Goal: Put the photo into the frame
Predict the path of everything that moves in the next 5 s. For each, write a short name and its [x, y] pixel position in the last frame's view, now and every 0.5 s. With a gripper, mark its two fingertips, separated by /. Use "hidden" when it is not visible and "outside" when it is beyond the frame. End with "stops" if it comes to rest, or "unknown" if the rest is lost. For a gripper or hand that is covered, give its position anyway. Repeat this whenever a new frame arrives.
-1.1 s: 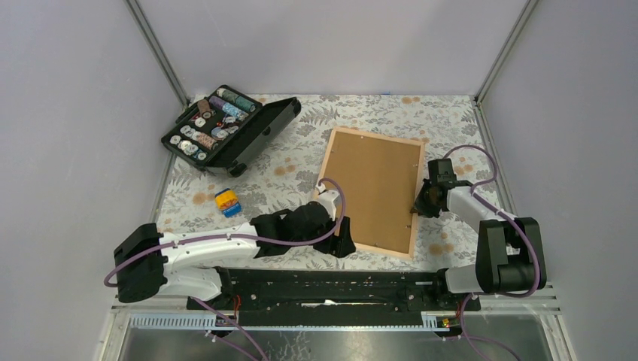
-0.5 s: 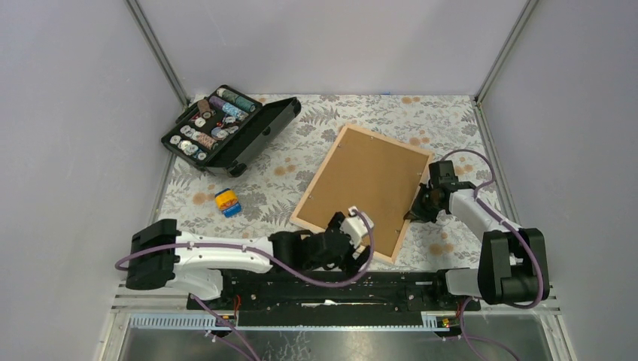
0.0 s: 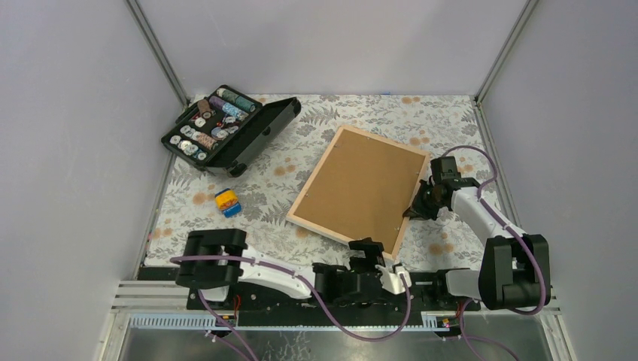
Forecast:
wooden picture frame with photo: [364, 187] [363, 187] [361, 182] [362, 174] [377, 168] [394, 163] [406, 170] [410, 170] [400, 170] [405, 176] [413, 185]
robot's left gripper: [370, 238]/[379, 267] [380, 234]/[384, 250] [382, 233]/[383, 241] [375, 218]/[381, 226] [362, 186]/[370, 191] [353, 177]/[358, 177] [363, 201]/[367, 199] [360, 204]/[364, 202] [339, 196]/[343, 194] [340, 200]/[346, 197] [351, 208]/[359, 205]
robot's right gripper: [407, 215]/[407, 215] [406, 215]/[406, 215] [402, 205]/[409, 209] [402, 164]/[425, 173] [416, 155]/[439, 161] [416, 157]/[440, 165] [415, 161]/[439, 168] [413, 163]/[437, 171] [411, 167]/[436, 174] [400, 187]/[423, 196] [400, 185]/[423, 194]

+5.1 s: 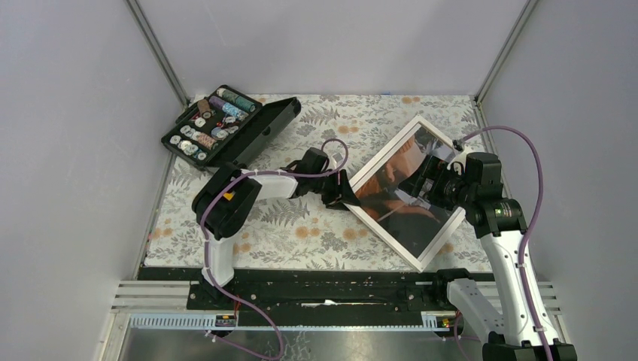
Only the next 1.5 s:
robot's left gripper: [350, 209]/[359, 206] [318, 211]/[341, 211] [302, 154]/[325, 161] [218, 108]/[244, 128]
robot's right gripper: [400, 185]/[423, 194] [403, 177]/[427, 184] [416, 162]/[441, 166] [447, 169]/[478, 164]

